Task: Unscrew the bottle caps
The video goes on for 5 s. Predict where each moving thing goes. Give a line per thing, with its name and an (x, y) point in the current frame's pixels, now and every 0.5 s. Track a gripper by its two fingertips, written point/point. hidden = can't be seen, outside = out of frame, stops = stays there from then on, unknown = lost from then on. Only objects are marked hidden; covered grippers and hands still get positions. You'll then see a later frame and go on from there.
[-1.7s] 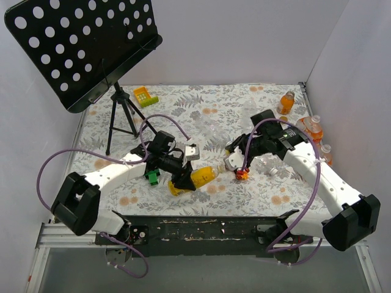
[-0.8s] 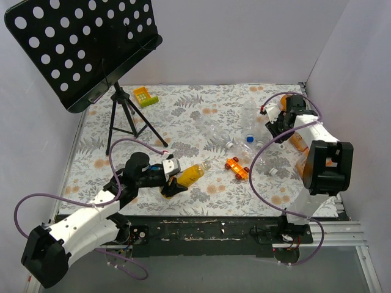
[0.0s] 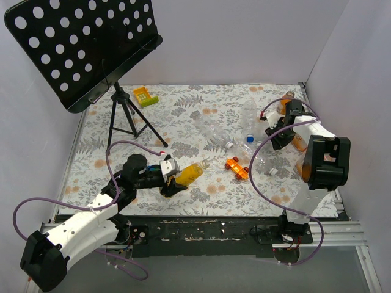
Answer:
yellow juice bottle: (186, 177) (186, 177) (190, 178) (198, 181) (201, 181) (201, 174) (201, 171) stops
robot's left gripper: (184, 176)/(187, 186) (184, 177)/(187, 187) (187, 175)/(190, 186) (199, 179)/(201, 189) (202, 180)/(205, 190) (201, 173)/(204, 183) (203, 171)/(206, 180) (204, 169)/(208, 177) stops
robot's right gripper: (275, 148)/(278, 145) (274, 145)/(280, 139) (261, 140)/(266, 131) (220, 160)/(216, 146) (216, 164)/(211, 149) (219, 156)/(216, 142) (213, 168)/(209, 154) (208, 169)/(205, 156) (205, 165)/(204, 159) stops

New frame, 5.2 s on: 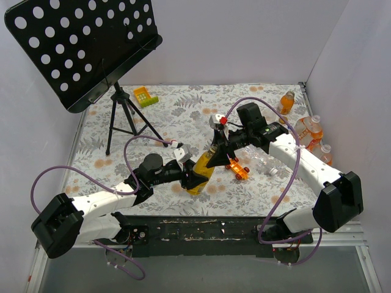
yellow juice bottle: (202, 170) (203, 173) (212, 166) (250, 127) (283, 122) stops
robot's left gripper: (204, 169)/(208, 177) (201, 160)/(209, 174) (196, 156)/(206, 174) (172, 148)/(188, 168) (167, 157)/(183, 175) (166, 157)/(182, 175) (166, 156)/(182, 174) (165, 156)/(182, 174) (165, 156)/(182, 173) (173, 141)/(192, 153) (170, 135)/(188, 144)
robot's right gripper: (206, 166)/(204, 159) (207, 168)/(205, 161) (211, 165)/(210, 158) (263, 113)/(268, 107) (285, 114)/(291, 109) (285, 115)/(291, 112) (283, 116)/(290, 112) (283, 111)/(294, 105) (289, 95)/(303, 86) (282, 100)/(303, 85) (276, 109)/(296, 102)

